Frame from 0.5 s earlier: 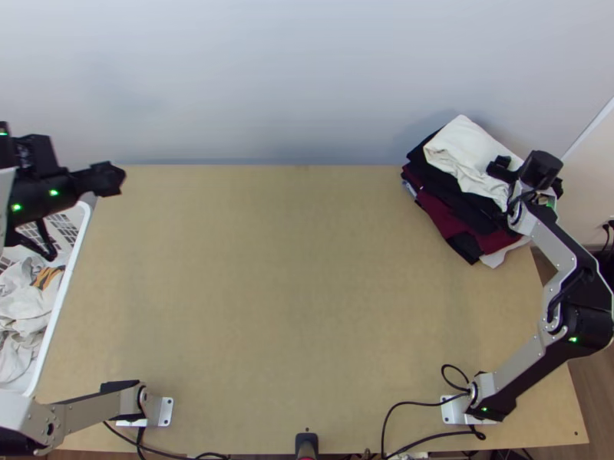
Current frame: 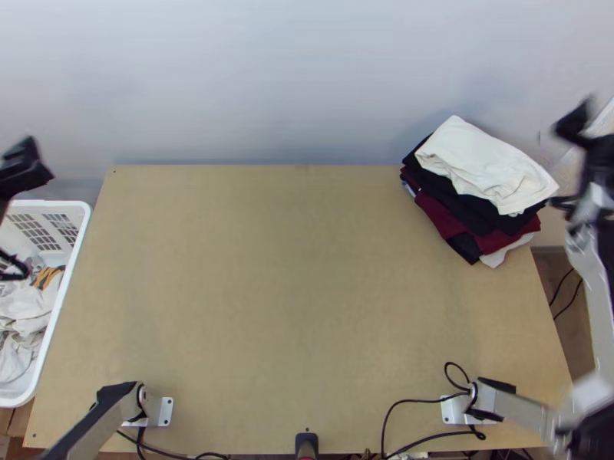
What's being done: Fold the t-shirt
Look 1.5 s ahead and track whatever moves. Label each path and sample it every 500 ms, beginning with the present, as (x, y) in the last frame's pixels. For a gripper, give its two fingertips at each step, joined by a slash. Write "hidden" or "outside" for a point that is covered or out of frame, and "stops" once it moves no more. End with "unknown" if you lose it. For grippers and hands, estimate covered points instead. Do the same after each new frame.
robot's left gripper: (1, 139)/(1, 139) outside (42, 280)/(42, 280) (110, 281)/(110, 281)
robot's right gripper: outside (590, 170)/(590, 170) (498, 241)/(498, 241) (478, 273)/(478, 273)

